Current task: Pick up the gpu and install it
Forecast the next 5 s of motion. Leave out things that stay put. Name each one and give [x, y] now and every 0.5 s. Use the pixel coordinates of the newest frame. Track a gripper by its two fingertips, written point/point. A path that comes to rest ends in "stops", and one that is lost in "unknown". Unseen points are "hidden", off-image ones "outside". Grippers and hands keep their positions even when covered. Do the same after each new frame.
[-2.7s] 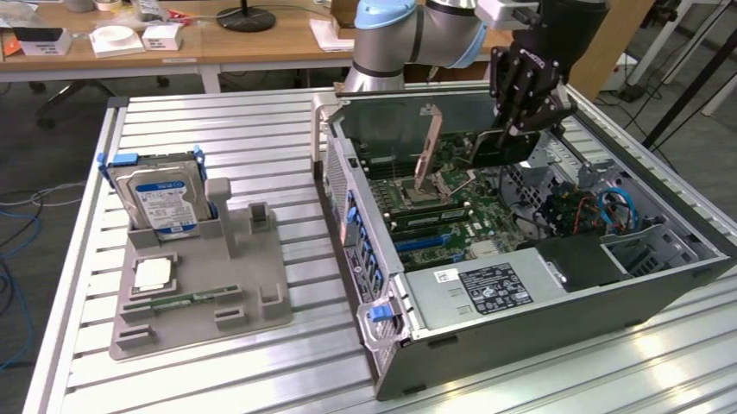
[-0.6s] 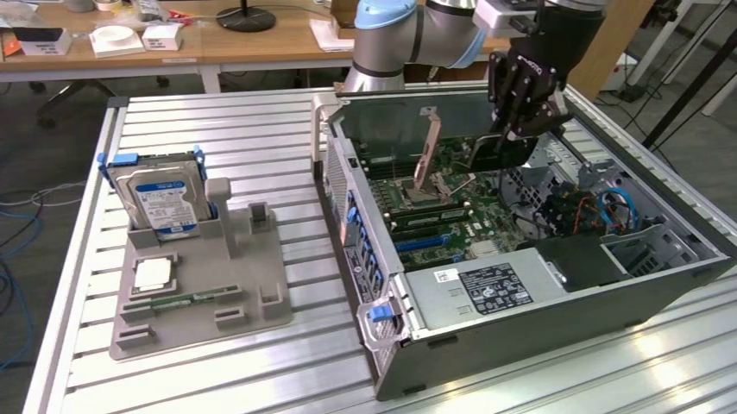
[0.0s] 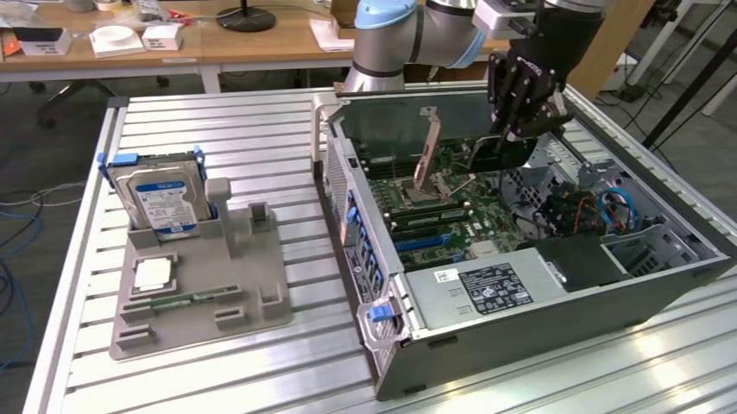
robot gripper: [497, 151]/[495, 145] [497, 152]/[495, 146] [496, 153]/[494, 148] [496, 154]/[494, 148] [495, 156]/[493, 150] [495, 157]/[493, 151] [494, 159]/[492, 154] [494, 161]/[491, 156] [493, 163]/[490, 157] stops

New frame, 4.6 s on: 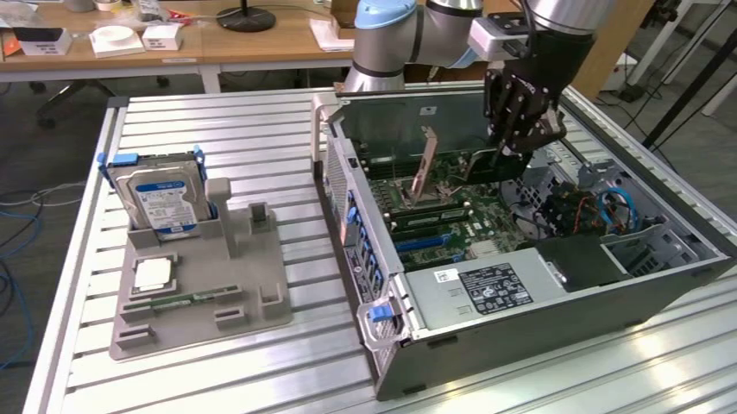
graphics card: [465, 164] [464, 166] [463, 167] [462, 168] [461, 169] [460, 171] [460, 173] [460, 174] stops
robot gripper: [492, 166]/[489, 160] [491, 167]/[488, 161] [489, 169]/[487, 163] [488, 170]/[486, 164] [487, 172]/[485, 166] [486, 173]/[484, 168] [486, 175]/[483, 169] [485, 177]/[483, 171] stops

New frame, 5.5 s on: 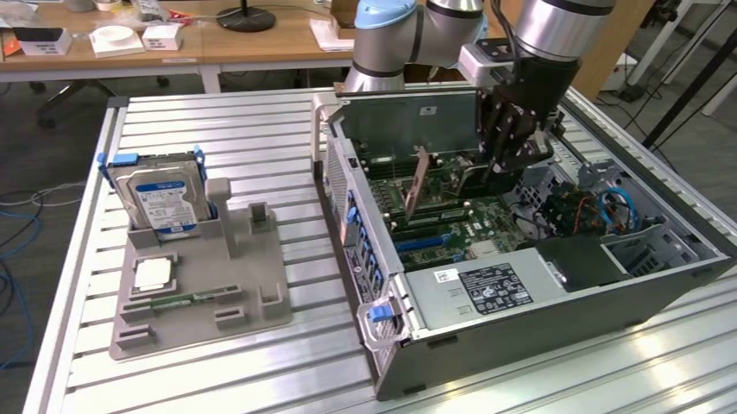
graphics card: [457, 181] [456, 181] [455, 182] [453, 184] [451, 186] [449, 188] stops
robot gripper: [483, 183]/[480, 177] [482, 184]/[479, 179] [480, 186]/[478, 180] [478, 188]/[476, 182] [476, 189]/[474, 184] [474, 191]/[472, 185] stops

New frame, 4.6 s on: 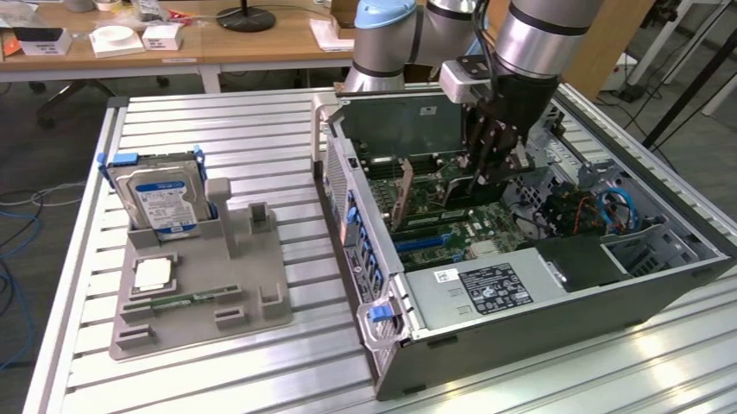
graphics card: [444, 189] [444, 189] [444, 190] [442, 194] [440, 199] [438, 204] [436, 207] [435, 208] [434, 208] [432, 210] [430, 213]
robot gripper: [470, 193]/[468, 187] [470, 193]/[468, 187] [469, 195]/[467, 189] [467, 199]/[464, 193] [464, 203]/[461, 197] [459, 208]/[457, 202] [458, 211]/[456, 205] [457, 212]/[454, 206] [456, 212]/[454, 206] [453, 214]/[451, 208] [450, 216]/[448, 210]

